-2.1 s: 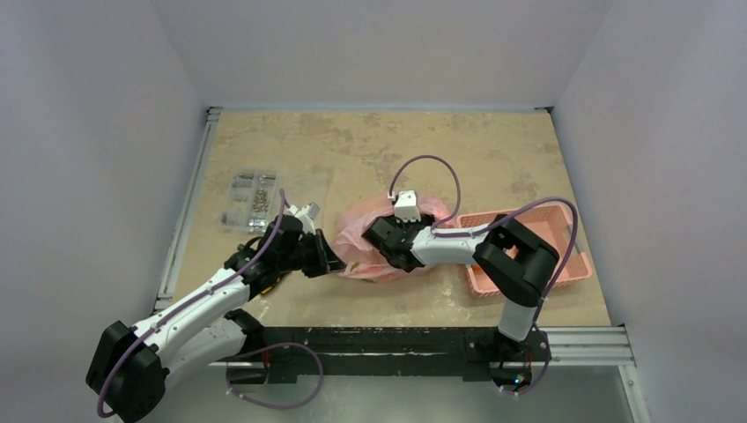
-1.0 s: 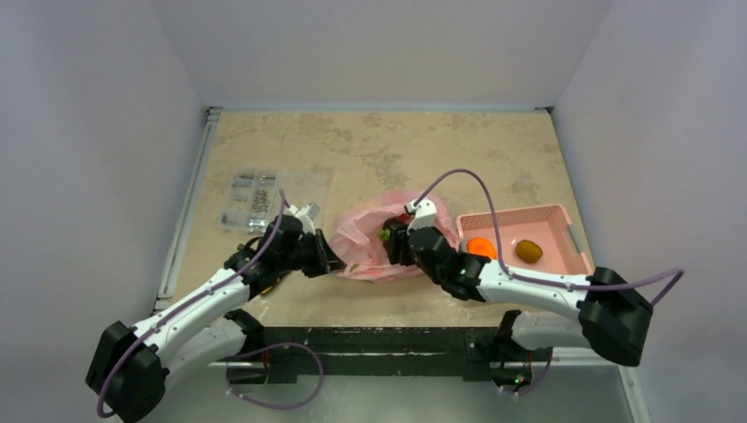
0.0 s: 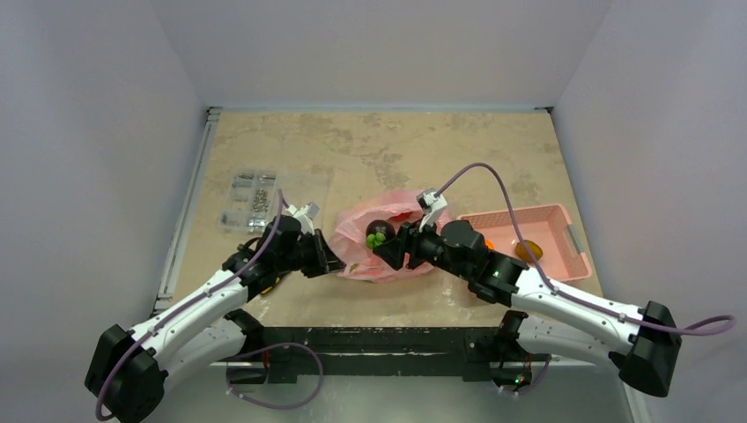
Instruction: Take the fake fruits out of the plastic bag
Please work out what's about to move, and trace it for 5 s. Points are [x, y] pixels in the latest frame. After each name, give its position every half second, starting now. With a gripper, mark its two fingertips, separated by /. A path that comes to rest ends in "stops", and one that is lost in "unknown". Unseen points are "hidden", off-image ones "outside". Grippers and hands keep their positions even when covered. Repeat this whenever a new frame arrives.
dark purple mangosteen: [379, 234] [463, 184] hidden hidden hidden [503, 241] hidden [504, 245] stops
red apple: [402, 219] [399, 214] [399, 214] hidden hidden [404, 231] [406, 234] [401, 233] [400, 232] hidden hidden
robot's left gripper: [345, 266]/[346, 266] [345, 265]/[346, 265] [344, 265]/[345, 265] [350, 273]/[351, 273] [347, 281]/[347, 281] [345, 281]/[346, 281] [345, 280]/[346, 279] [344, 278]/[345, 278] stops
robot's right gripper: [376, 247]/[390, 241] [447, 191]/[466, 197] [507, 228]/[521, 242] [498, 233]/[511, 246] [492, 231]/[509, 249] [487, 206]/[513, 224] [400, 224]/[424, 214] [383, 258]/[396, 249] [394, 244]/[415, 239] [389, 231]/[422, 228] [390, 228]/[413, 226]

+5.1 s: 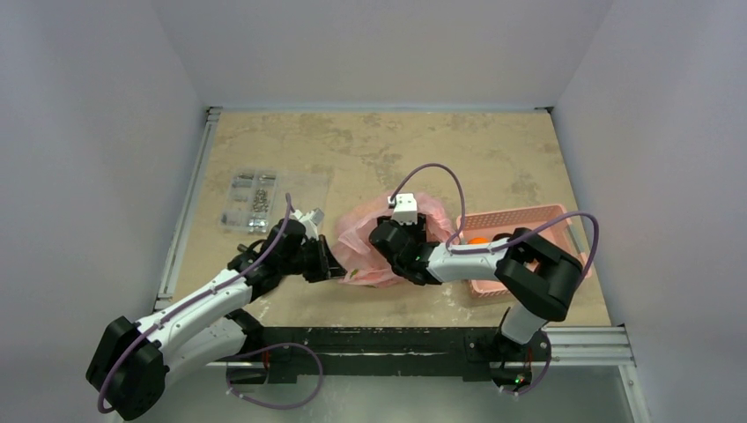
red apple: hidden [390, 236] [408, 223] [426, 210] hidden hidden hidden [528, 233] stops
robot's left gripper: [346, 273]/[347, 273] [346, 274]/[346, 274] [345, 275]/[345, 275] [345, 275]/[345, 275] [345, 275]/[345, 275] [345, 276]/[345, 275] [345, 275]/[345, 275] [344, 276]/[345, 275] [345, 275]/[345, 275] [347, 267]/[348, 267] [362, 248]/[363, 248]
robot's right gripper: [390, 228]/[413, 226] [381, 238]/[403, 232] [376, 248]/[394, 237] [407, 210]/[431, 205] [497, 198]/[521, 211] [529, 215]/[547, 233] [526, 218]/[543, 236] [520, 210]/[545, 236] [473, 190]/[503, 202] [382, 236]/[399, 223] [390, 245]/[402, 240]

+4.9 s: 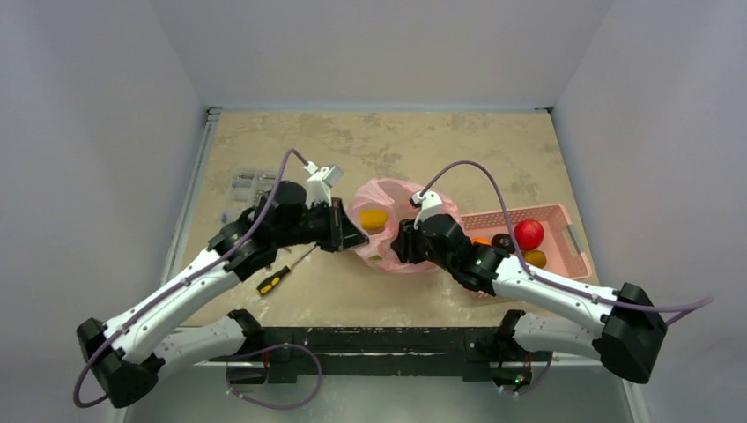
pink plastic bag: [402, 226] [394, 235] [386, 244] [389, 243] [391, 240] [389, 237] [387, 234] [390, 232] [385, 232] stops
robot's left gripper: [367, 238]/[368, 238] [338, 284]/[339, 284] [339, 281]/[340, 281] [342, 281]/[343, 281] [344, 281]/[345, 281] [345, 280]/[346, 280] [343, 275]/[344, 275] [344, 263]/[345, 263] [342, 268]/[343, 268] stops
robot's right gripper: [392, 244]/[403, 240] [376, 247]/[394, 240] [370, 237]/[393, 232] [371, 235]/[399, 235] [365, 223]/[391, 227] [372, 214]/[381, 214] [377, 209]/[379, 209] [370, 227]/[380, 222] [362, 225]/[381, 204] [348, 226]/[365, 203] [359, 224]/[366, 215]

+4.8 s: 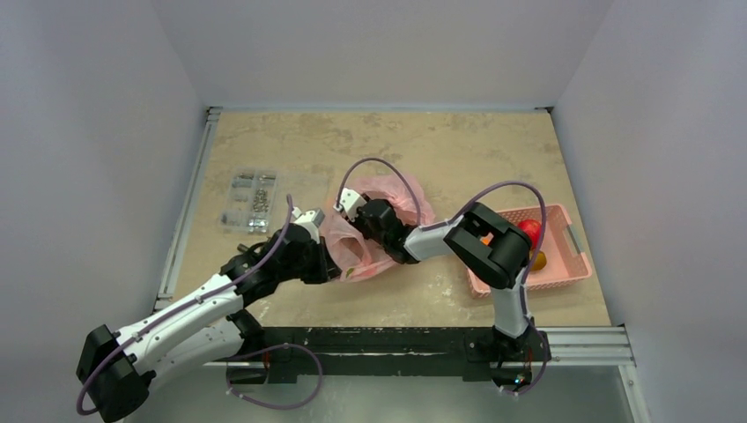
pink plastic bag: [377, 227] [387, 232] [391, 234] [390, 219] stops
long yellow fruit: hidden [364, 227] [378, 235] [383, 226] [418, 203] [466, 177] hidden hidden hidden hidden [554, 255]
robot's left gripper: [341, 272]/[342, 272] [340, 271]/[341, 271] [338, 266]/[339, 266] [339, 245]/[339, 245] [340, 244]/[349, 243] [317, 246]/[341, 247] [293, 251]/[316, 255] [278, 256]/[301, 262] [268, 260]/[292, 265] [239, 252]/[264, 258] [209, 249]/[234, 256]
robot's right gripper: [351, 221]/[361, 208] [368, 234]/[377, 225] [388, 251]/[399, 245] [393, 252]/[404, 246] [391, 213]/[403, 209] [456, 201]/[470, 204] [527, 218]/[537, 230] [542, 240]/[549, 254] [524, 217]/[546, 248] [459, 181]/[490, 194] [505, 162]/[537, 171]

